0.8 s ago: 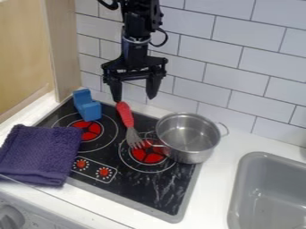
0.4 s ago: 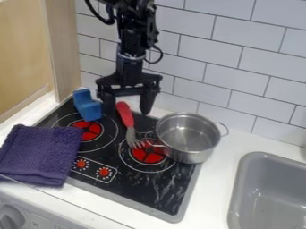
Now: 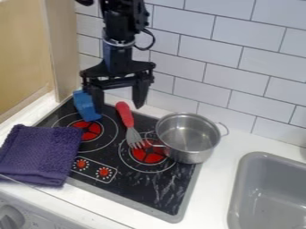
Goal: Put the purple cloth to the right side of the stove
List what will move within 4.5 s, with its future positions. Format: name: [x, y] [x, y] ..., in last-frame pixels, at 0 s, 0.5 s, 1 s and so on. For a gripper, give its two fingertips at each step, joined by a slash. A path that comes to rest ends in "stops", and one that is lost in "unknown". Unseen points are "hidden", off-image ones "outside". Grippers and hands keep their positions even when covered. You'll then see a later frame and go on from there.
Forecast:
purple cloth: [38, 155] [38, 155] [38, 155] [38, 154] [41, 152] [60, 154] [90, 169] [122, 184] [153, 187] [166, 190]
black robot gripper: [99, 113]/[138, 108] [57, 131]/[98, 122] [39, 144]/[81, 132] [22, 158]/[63, 143] [24, 158]/[63, 143] [43, 159]/[83, 145] [73, 174]/[113, 160] [105, 187]/[146, 174] [134, 186]/[176, 177] [147, 188]/[189, 181]

